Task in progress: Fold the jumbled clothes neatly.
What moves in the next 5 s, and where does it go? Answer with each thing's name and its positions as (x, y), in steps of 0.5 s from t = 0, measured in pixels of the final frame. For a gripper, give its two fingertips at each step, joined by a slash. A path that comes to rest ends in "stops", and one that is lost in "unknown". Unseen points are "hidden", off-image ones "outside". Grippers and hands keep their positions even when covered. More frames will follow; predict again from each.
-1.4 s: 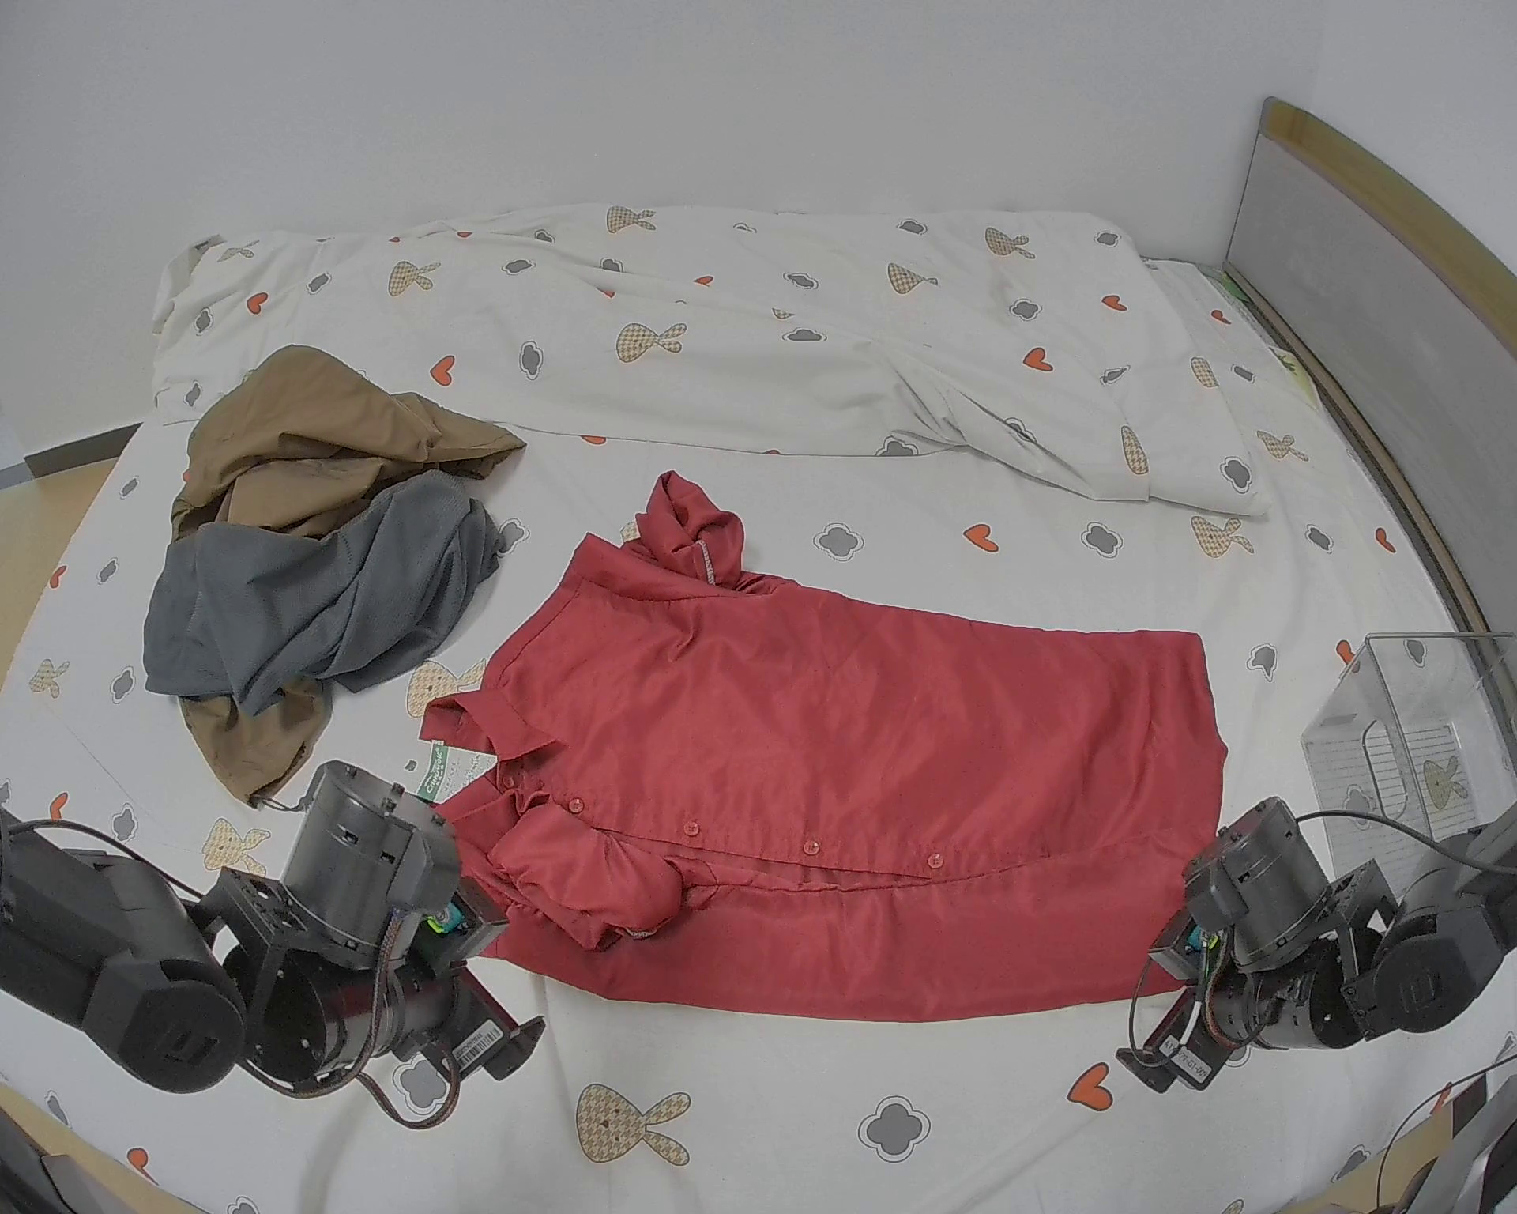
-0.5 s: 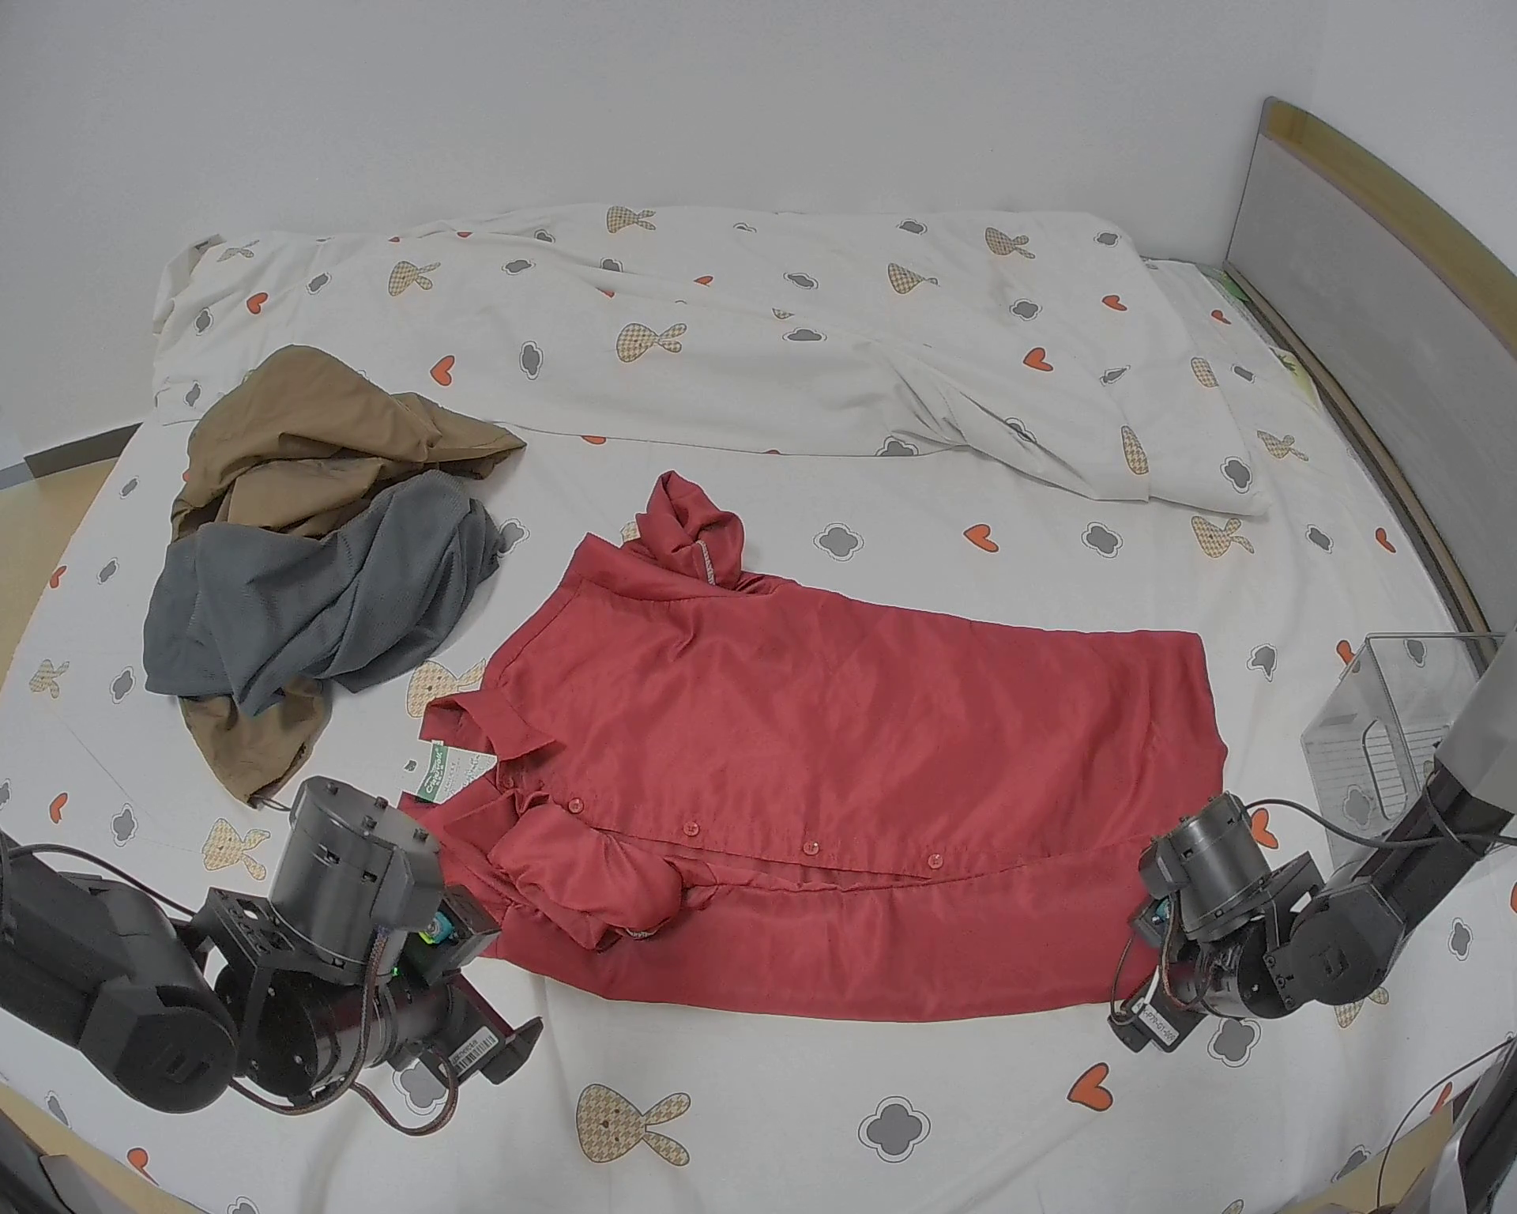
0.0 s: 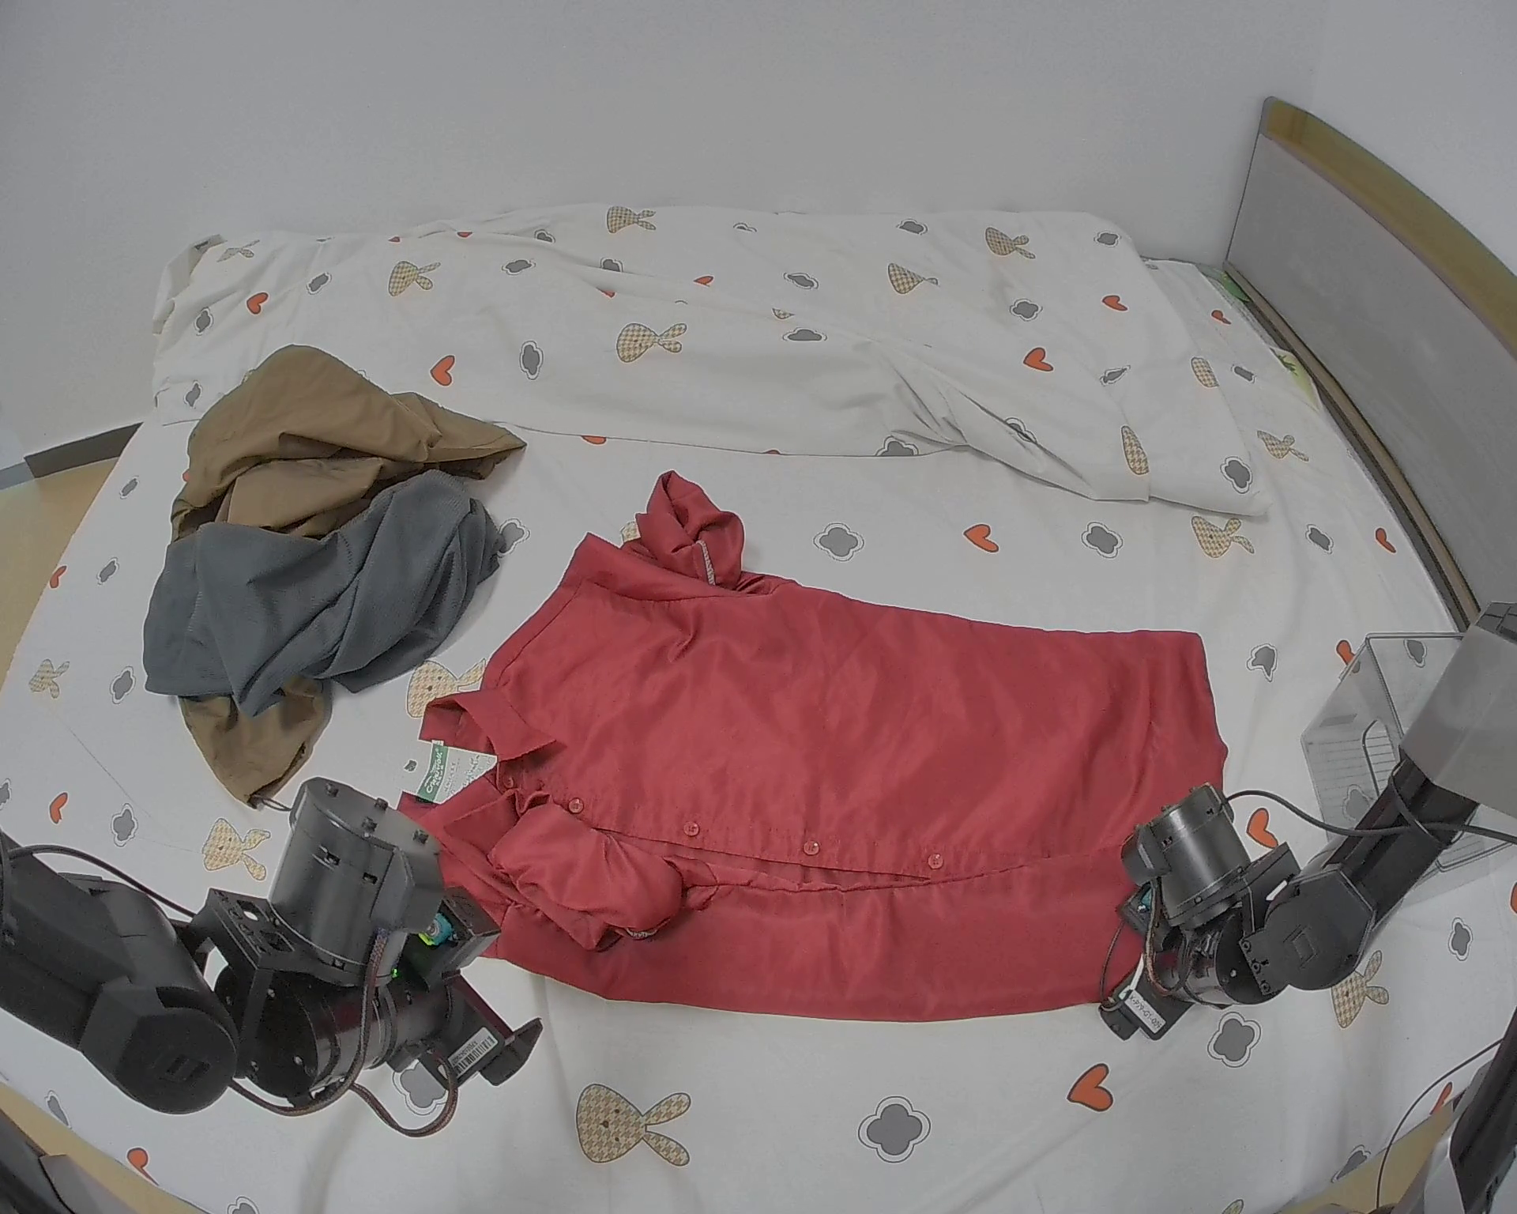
red button-up shirt: (818, 782) (820, 782) (821, 781) (822, 795) (819, 832) (817, 869) (816, 900) (818, 922) stops
robot's left gripper: (437, 897)/(539, 1013) (450, 883)/(554, 995) (501, 885)/(594, 990) (501, 887)/(586, 984) (534, 932)/(538, 937) (505, 1018)/(509, 1024) (479, 1092)/(483, 1098) (453, 1041)/(522, 1149) (434, 982)/(529, 1104) (456, 844)/(595, 913) (371, 624)/(480, 574)
robot's right gripper: (1106, 994)/(1191, 907) (1143, 935)/(1148, 930) (1156, 936)/(1162, 931) (1158, 932)/(1164, 927) (1162, 937)/(1167, 932) (1182, 1008)/(1187, 1002) (1199, 1072)/(1204, 1065) (1157, 1133)/(1229, 1026) (1143, 1117)/(1231, 999) (1153, 882)/(1235, 810) (1167, 648)/(1259, 629)

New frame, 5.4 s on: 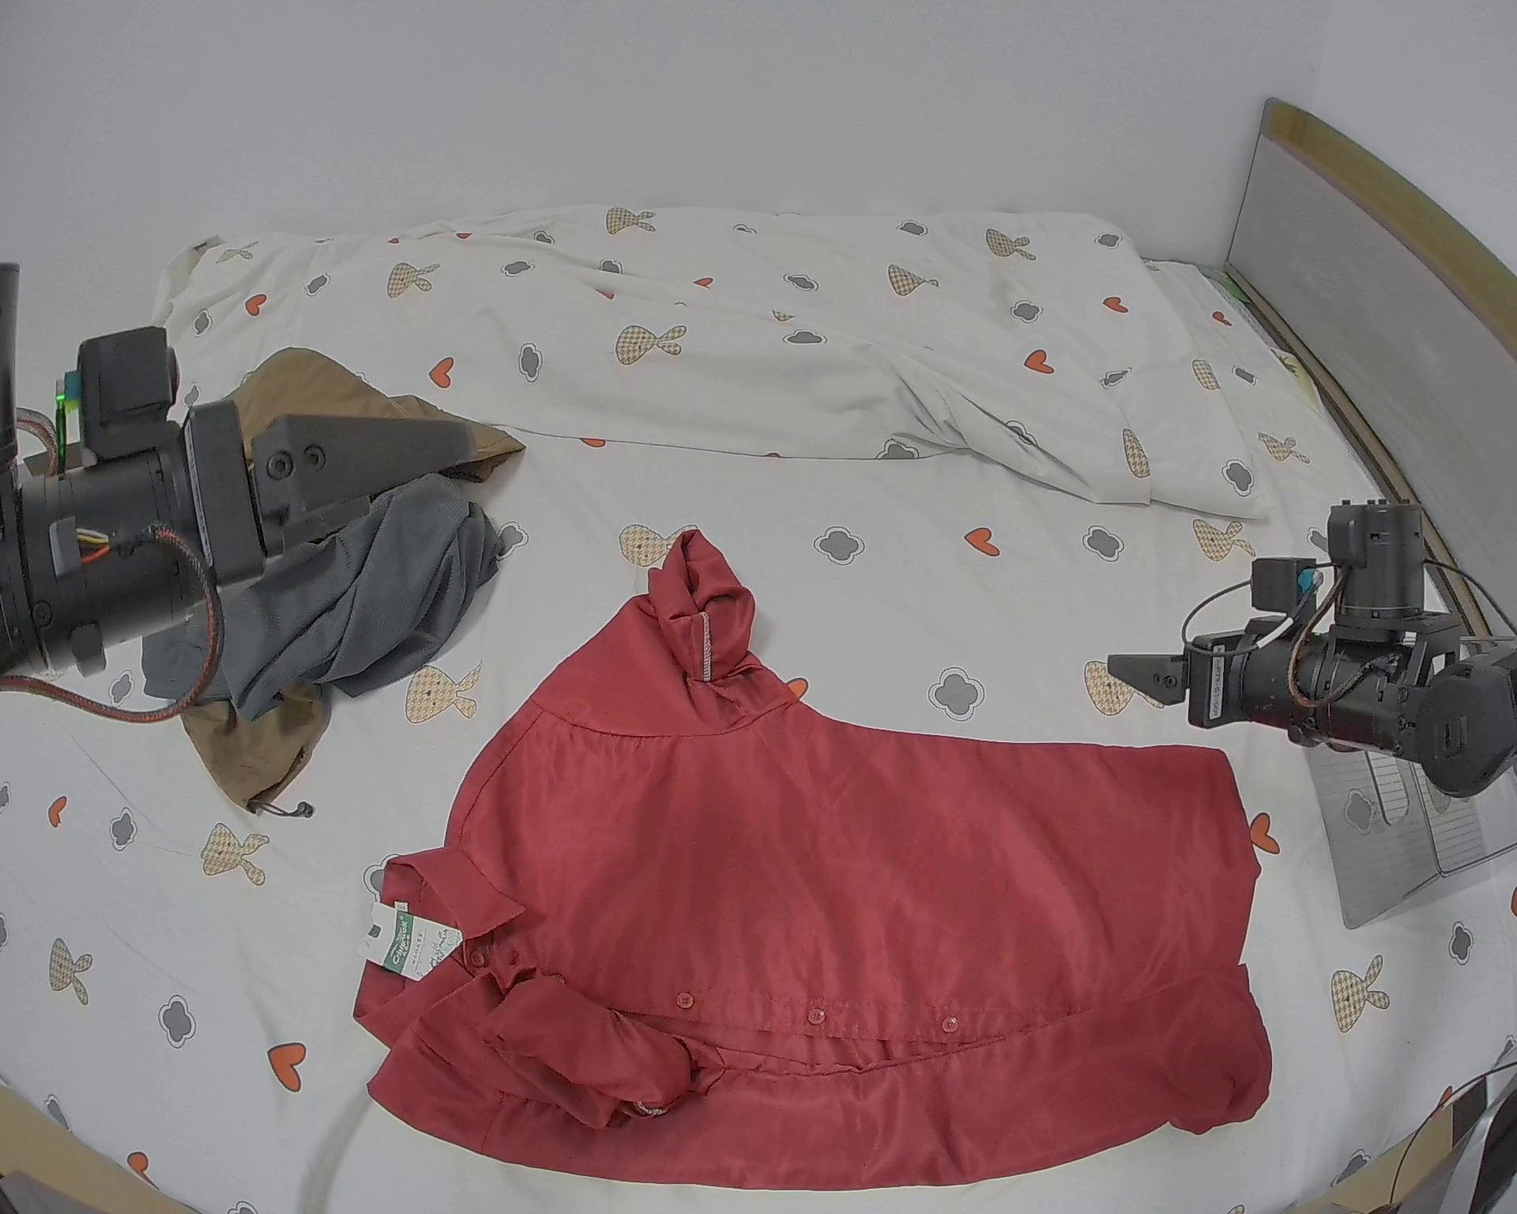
robot's left gripper: (370, 494)/(466, 429) (416, 586)/(499, 522) (427, 605)/(513, 545) (432, 612)/(518, 554) (444, 627)/(532, 572) (479, 658)/(575, 643) (567, 638)/(657, 626) (579, 631)/(667, 617) (595, 637)/(682, 625) (609, 619)/(701, 625) (629, 622)/(720, 630)
robot's right gripper: (1118, 650)/(1209, 638) (1175, 749)/(1252, 734) (1165, 741)/(1239, 731) (1161, 766)/(1214, 760) (1195, 759)/(1199, 759) (1222, 746)/(1226, 745) (1216, 770)/(1220, 769) (1211, 774)/(1215, 773) (1210, 781)/(1215, 780) stops

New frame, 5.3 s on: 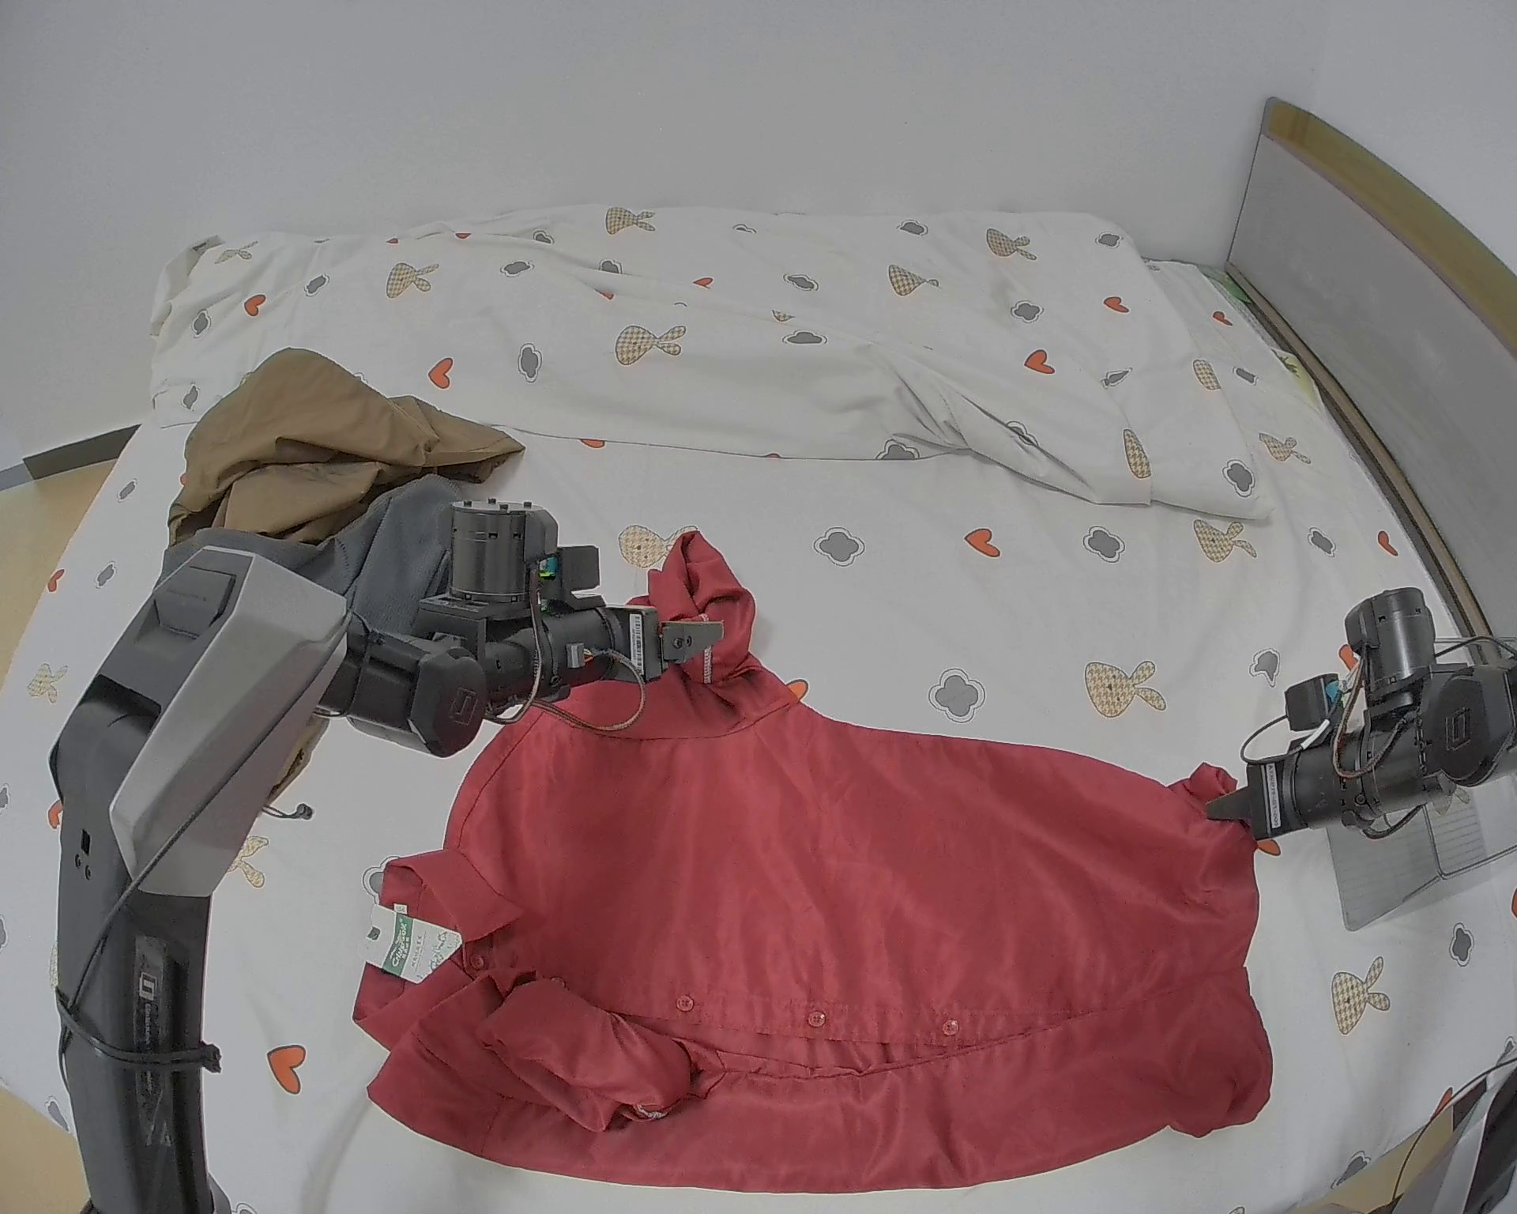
red button-up shirt: (820, 927) (819, 929) (817, 932) (815, 934) (810, 975) (805, 1005) (804, 1012) (805, 1011) (806, 1010) stops
robot's left gripper: (631, 618)/(722, 625) (682, 623)/(687, 623) (639, 618)/(644, 618) (591, 647)/(597, 647) (545, 781)/(552, 782) (510, 898)/(516, 899) (513, 943)/(537, 951) (483, 914)/(587, 947) (484, 803)/(588, 811) (519, 717)/(610, 686) (513, 714)/(601, 681)
robot's right gripper: (1213, 800)/(1218, 799) (1220, 806)/(1224, 805) (1224, 802)/(1228, 801) (1230, 796)/(1235, 795) (1235, 825)/(1239, 824) (1238, 904)/(1242, 902) (1225, 918)/(1243, 912) (1205, 892)/(1277, 878) (1249, 837)/(1283, 889) (1211, 743)/(1249, 824) (1081, 722)/(1139, 778)

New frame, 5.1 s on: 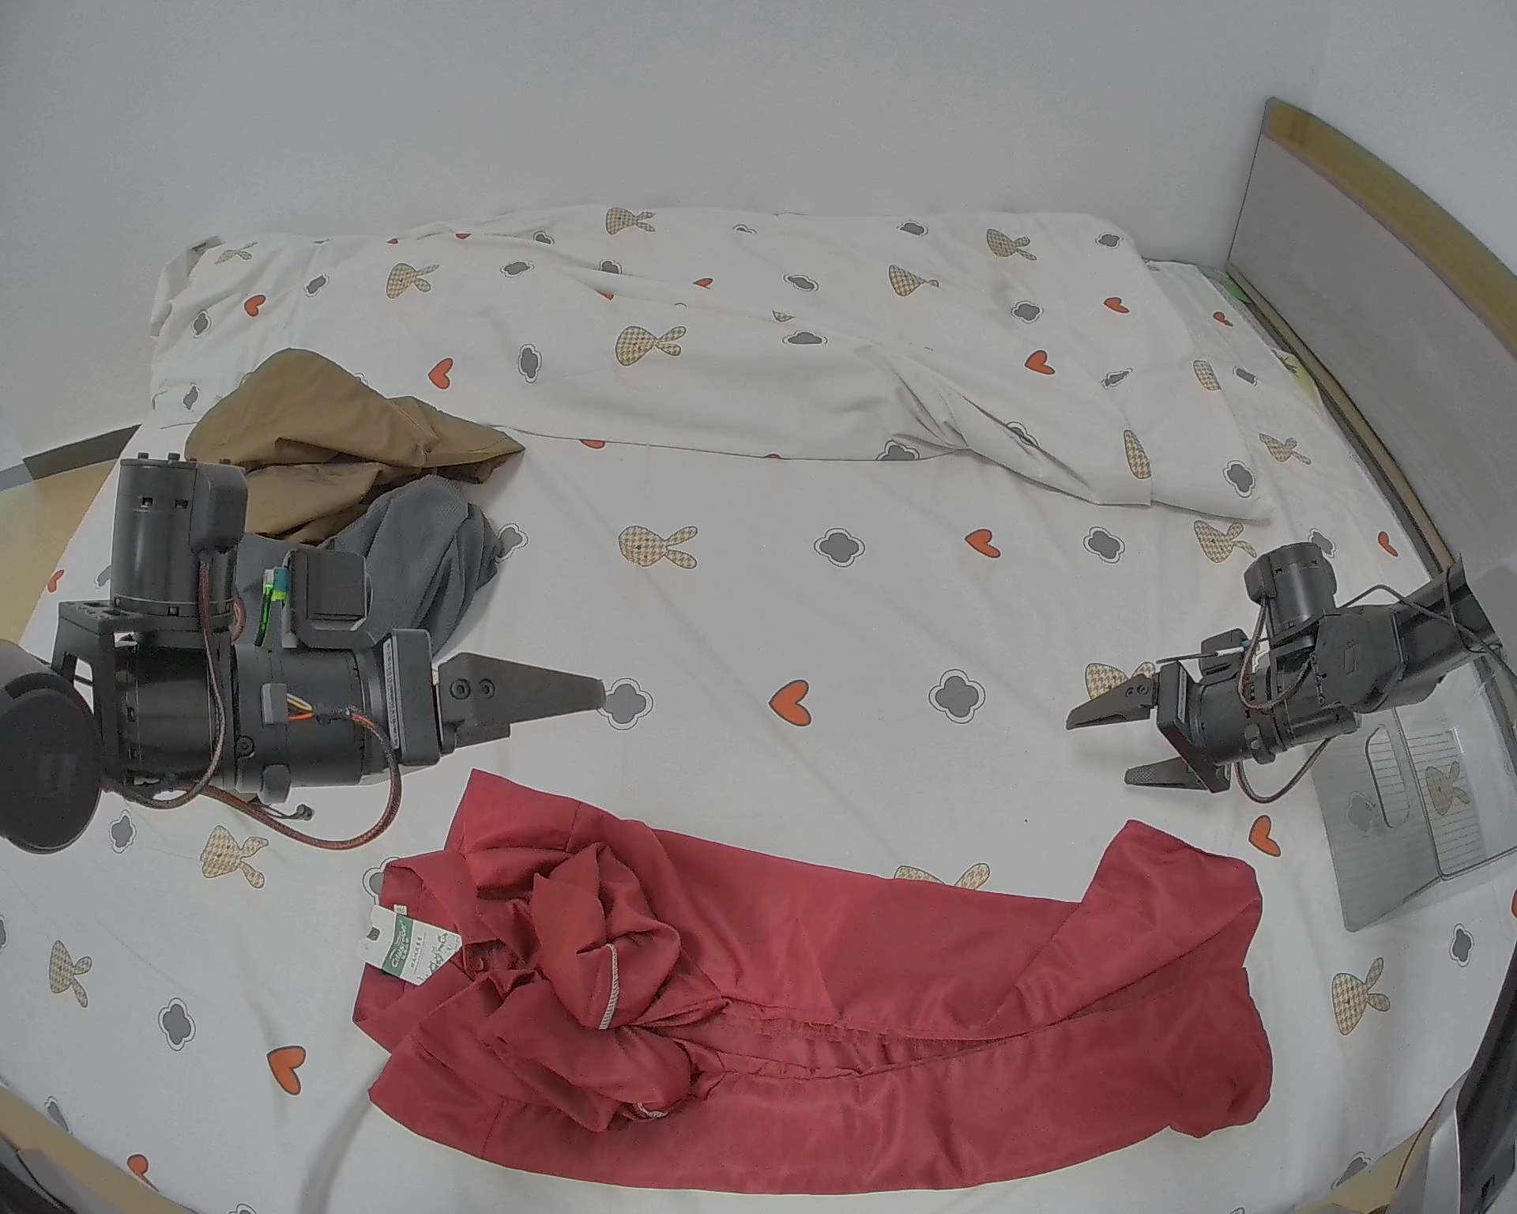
robot's left gripper: (512, 717)/(600, 684) (514, 728)/(603, 697) (514, 731)/(602, 700) (514, 733)/(602, 702) (516, 738)/(604, 708) (518, 734)/(606, 705) (521, 741)/(609, 712) stops
robot's right gripper: (1071, 714)/(1129, 770) (1089, 797)/(1145, 867) (1130, 878)/(1186, 947) (1144, 992)/(1203, 1033) (1228, 946)/(1274, 993) (1242, 922)/(1285, 975) (1211, 914)/(1257, 966) (1192, 912)/(1248, 955) (1211, 915)/(1214, 918) (1225, 838)/(1227, 842) (1225, 833)/(1235, 854)

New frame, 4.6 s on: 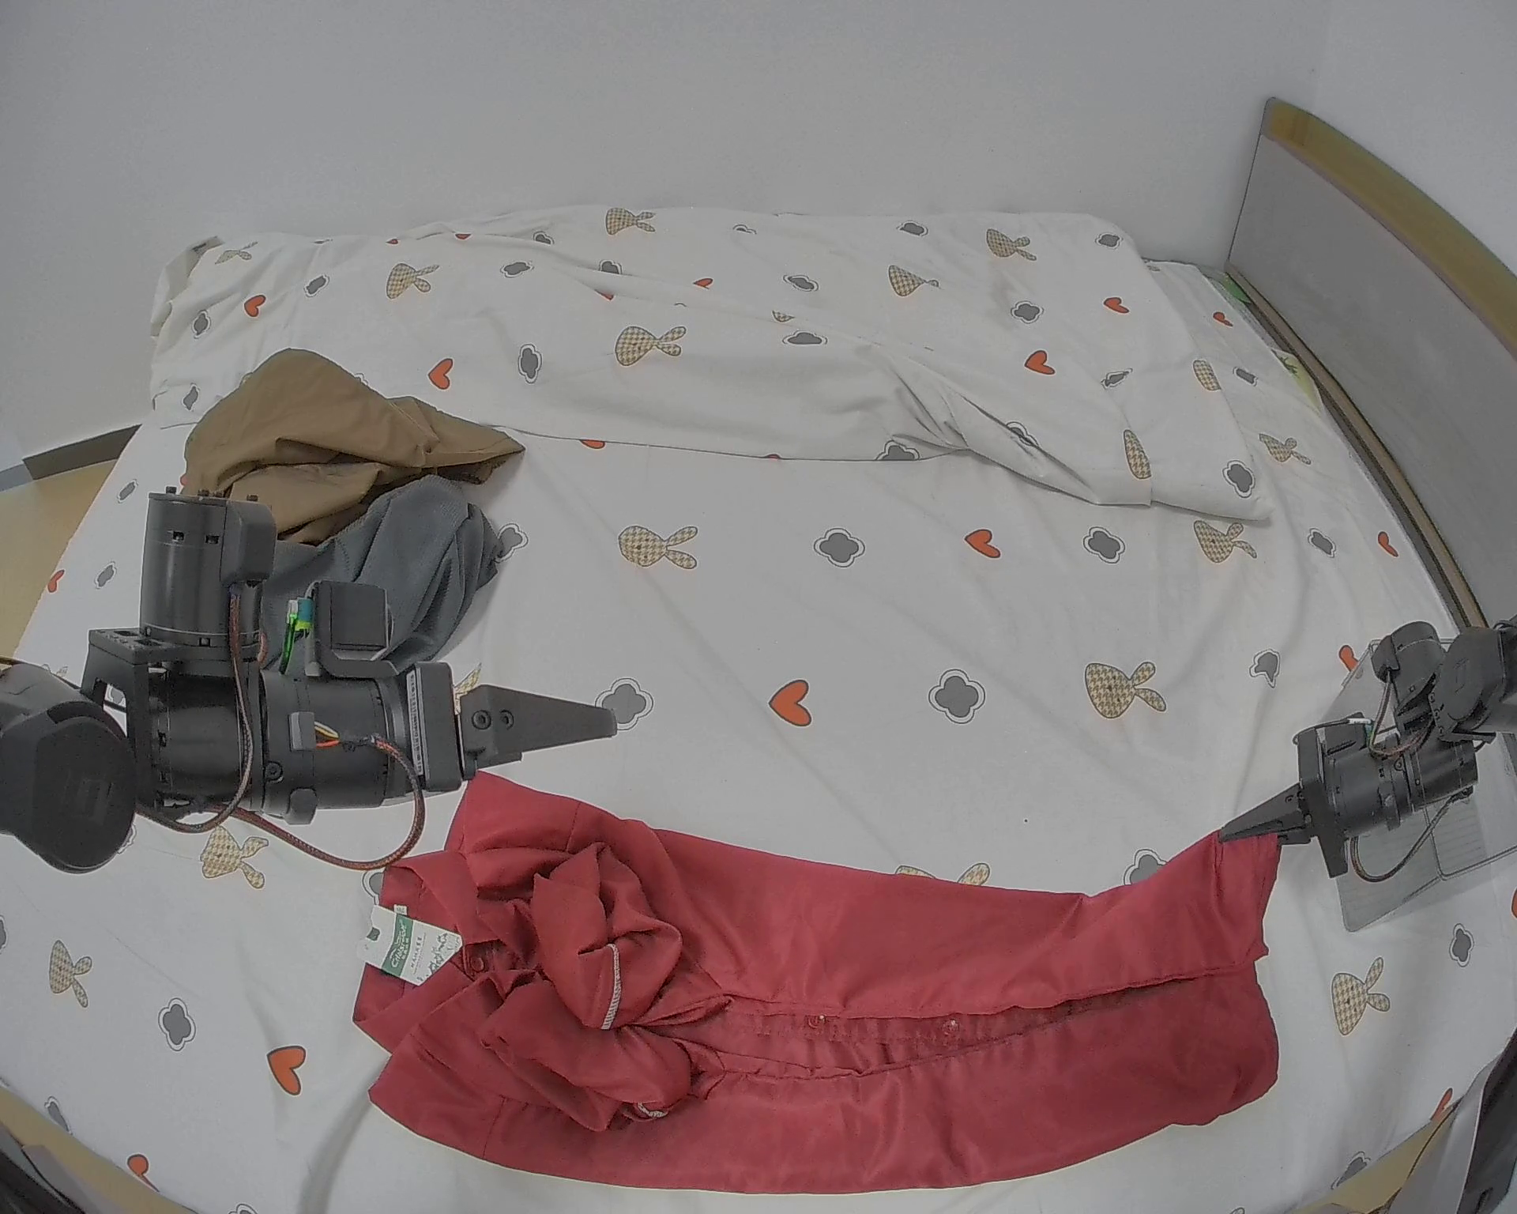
robot's left gripper: (524, 740)/(611, 713) (526, 748)/(614, 720) (514, 737)/(591, 703) (469, 808)/(518, 783) (480, 838)/(532, 817) (523, 831)/(567, 818) (496, 795)/(498, 795) (485, 786)/(487, 785) (482, 779)/(484, 778) (466, 787)/(468, 786) (447, 800)/(449, 798)
robot's right gripper: (1226, 830)/(1228, 835) (1215, 831)/(1240, 880) (1222, 866)/(1259, 931) (1212, 854)/(1245, 918) (1209, 856)/(1242, 921) (1208, 859)/(1241, 924) (1205, 863)/(1238, 927) (1194, 831)/(1227, 897) (1218, 865)/(1220, 869) (1240, 870)/(1241, 874) (1248, 876)/(1250, 880)

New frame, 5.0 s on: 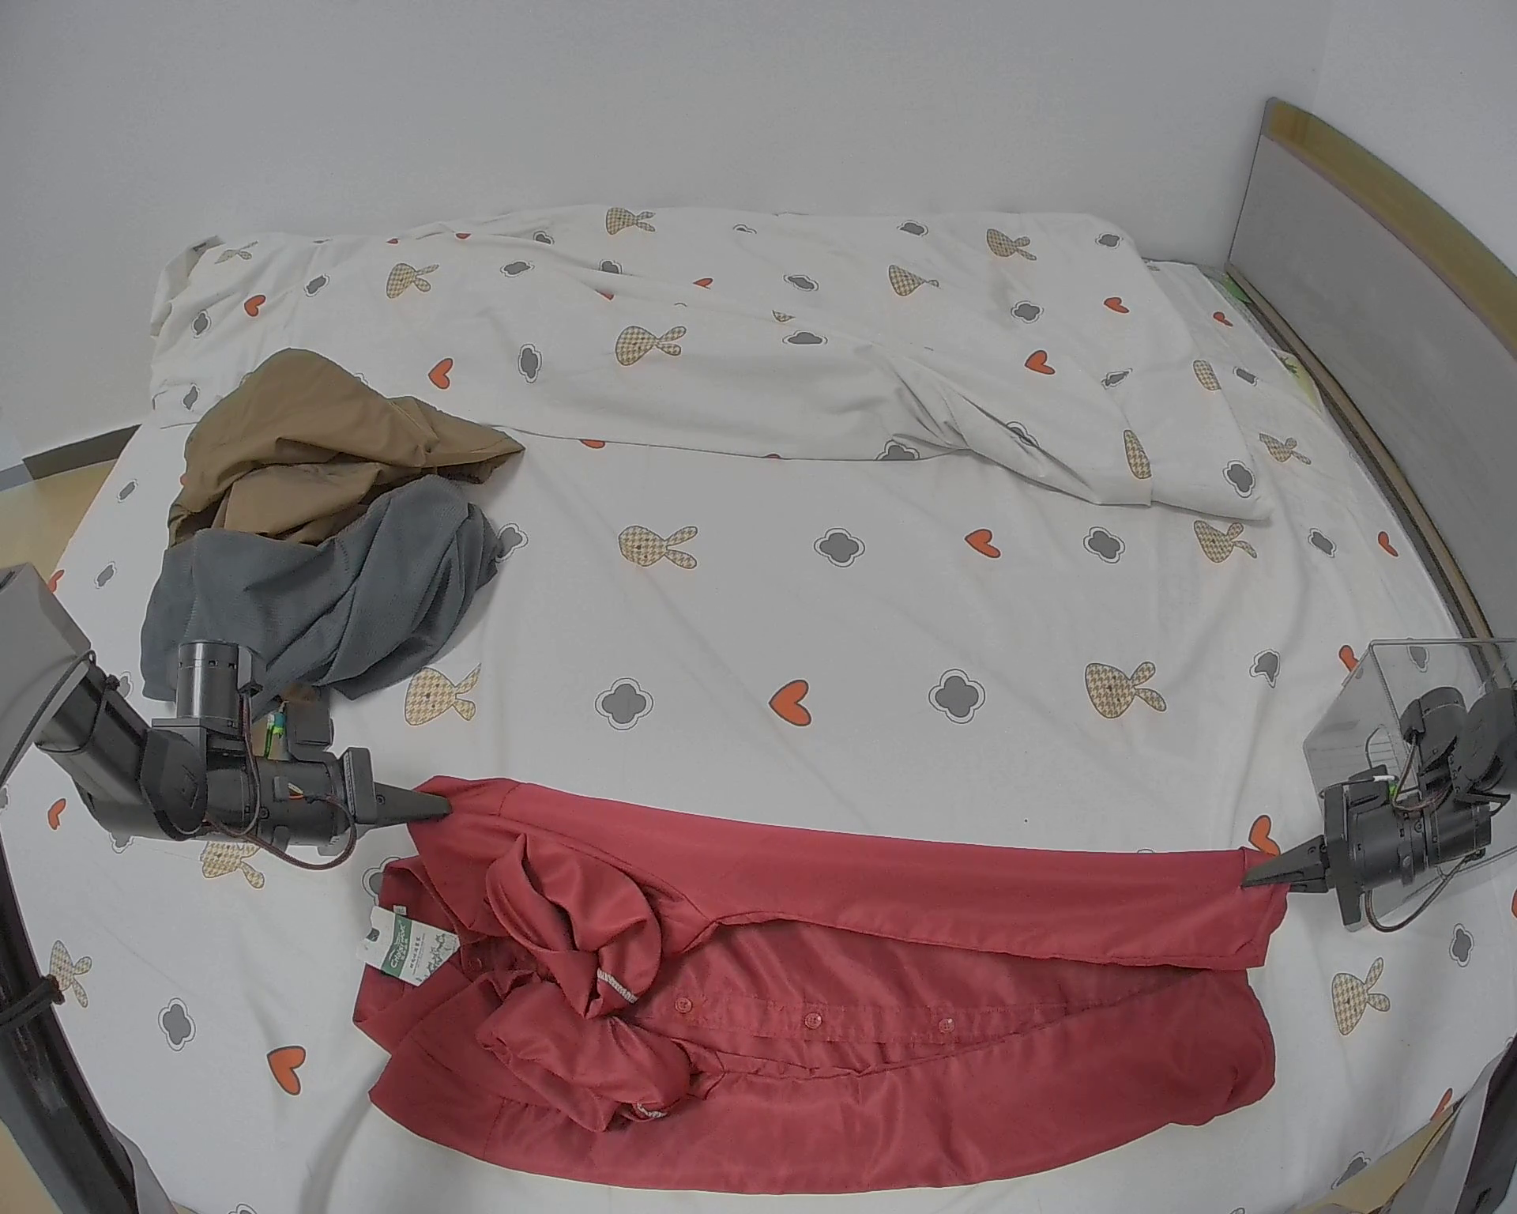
robot's left gripper: (447, 800)/(449, 798) (446, 817)/(473, 800) (395, 779)/(453, 749) (380, 715)/(445, 677) (374, 690)/(452, 636) (380, 678)/(465, 621) (385, 683)/(470, 627) (385, 685)/(470, 630) (387, 687)/(473, 632) (406, 702)/(494, 651) (439, 743)/(533, 722)
robot's right gripper: (1248, 876)/(1250, 880) (1232, 851)/(1259, 912) (1287, 845)/(1322, 896) (1257, 832)/(1324, 826) (930, 943)/(1045, 875) (847, 978)/(950, 890) (867, 937)/(969, 854) (907, 901)/(925, 888) (922, 955)/(928, 950) (929, 1002)/(935, 995) (851, 1005)/(952, 903)

